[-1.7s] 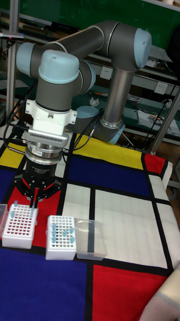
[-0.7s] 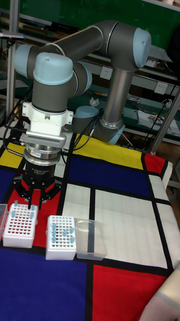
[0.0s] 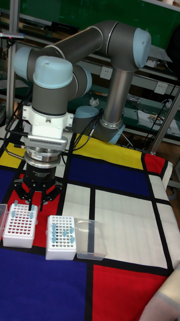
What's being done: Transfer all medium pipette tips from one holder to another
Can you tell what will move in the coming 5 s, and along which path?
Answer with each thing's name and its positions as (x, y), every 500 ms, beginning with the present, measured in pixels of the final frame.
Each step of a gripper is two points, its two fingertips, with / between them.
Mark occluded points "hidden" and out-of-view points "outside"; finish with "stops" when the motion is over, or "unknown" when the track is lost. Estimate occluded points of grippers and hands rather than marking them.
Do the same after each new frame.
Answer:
black two-finger gripper: (30, 210)/(41, 211) (40, 219)/(51, 220) (50, 228)/(60, 229) (51, 229)/(61, 230) (51, 228)/(61, 229) (50, 227)/(60, 228) (50, 227)/(59, 228) (50, 226)/(58, 227) (51, 226)/(58, 227) (51, 227)/(57, 228) (50, 227)/(56, 228)

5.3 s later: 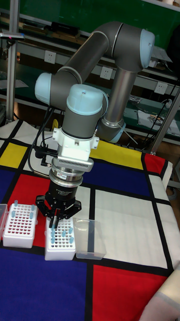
blue pipette tip: (53, 228) (54, 225) (54, 223) (50, 220) (44, 217) (38, 215) (30, 214) (21, 216) (13, 217) (13, 214) (13, 212)
black two-finger gripper: (50, 227)/(56, 228) (51, 223)/(57, 224) (53, 219)/(58, 220) (49, 216)/(54, 217) (43, 214)/(48, 215) (37, 211)/(43, 212) (29, 211)/(34, 212) (19, 212)/(25, 213) (12, 214)/(17, 214) (12, 211)/(17, 211) (12, 208)/(17, 208)

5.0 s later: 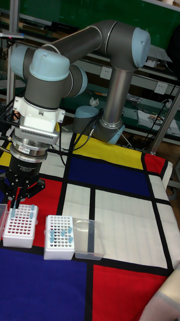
white pipette tip holder: (20, 226) (20, 227) (20, 227) (20, 228) (19, 228) (19, 228) (19, 228) (19, 228) (20, 227) (23, 225) (24, 223)
blue pipette tip: (31, 216) (31, 216) (31, 217) (31, 217) (31, 218) (31, 218) (31, 218) (31, 218) (31, 217) (34, 214) (35, 213)
blue pipette tip: (13, 212) (14, 212) (14, 213) (14, 213) (14, 214) (15, 215) (14, 216) (13, 217) (14, 218) (17, 217) (17, 218)
black two-finger gripper: (12, 208)/(17, 208) (12, 208)/(17, 209) (13, 209)/(18, 209) (13, 210)/(18, 210) (13, 210)/(18, 211) (13, 211)/(18, 212) (13, 213)/(18, 213) (12, 214)/(17, 214) (12, 214)/(18, 215) (15, 213)/(21, 213) (20, 213)/(27, 213)

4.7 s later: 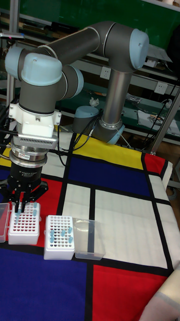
blue pipette tip: (18, 217) (17, 218) (16, 220) stops
black two-finger gripper: (16, 212)/(22, 212) (23, 214)/(30, 214) (29, 215)/(38, 215) (41, 219)/(50, 219) (59, 225)/(67, 226) (67, 228)/(75, 229) (67, 230)/(75, 231) (67, 230)/(75, 231) (67, 230)/(74, 230) (67, 231)/(73, 232) (67, 232)/(72, 233)

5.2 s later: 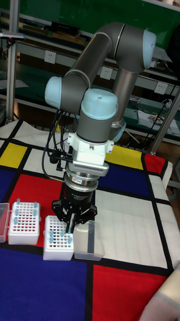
white pipette tip holder: (58, 238) (58, 238) (57, 237) (56, 236) stops
blue pipette tip: (69, 231) (69, 231) (68, 228) (67, 224) (64, 219) (60, 213) (57, 209) (49, 210) (42, 211) (35, 212) (35, 213)
black two-finger gripper: (67, 232)/(72, 233) (66, 232)/(71, 232) (66, 228)/(71, 229) (65, 222)/(70, 223) (62, 217)/(67, 218) (58, 211)/(63, 212) (56, 207)/(60, 208) (48, 207)/(53, 208) (40, 208)/(45, 208) (33, 208)/(39, 209) (33, 210)/(38, 210)

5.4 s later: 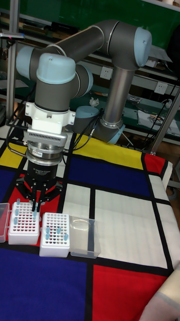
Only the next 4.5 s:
blue pipette tip: (35, 214) (36, 215) (36, 217) (37, 219) stops
black two-finger gripper: (33, 211)/(38, 212) (34, 212)/(40, 212) (35, 213)/(43, 214) (36, 214)/(45, 215) (40, 219)/(49, 219) (44, 223)/(52, 224) (45, 226)/(54, 227) (45, 229)/(54, 230) (45, 232)/(54, 232) (46, 232)/(53, 232)

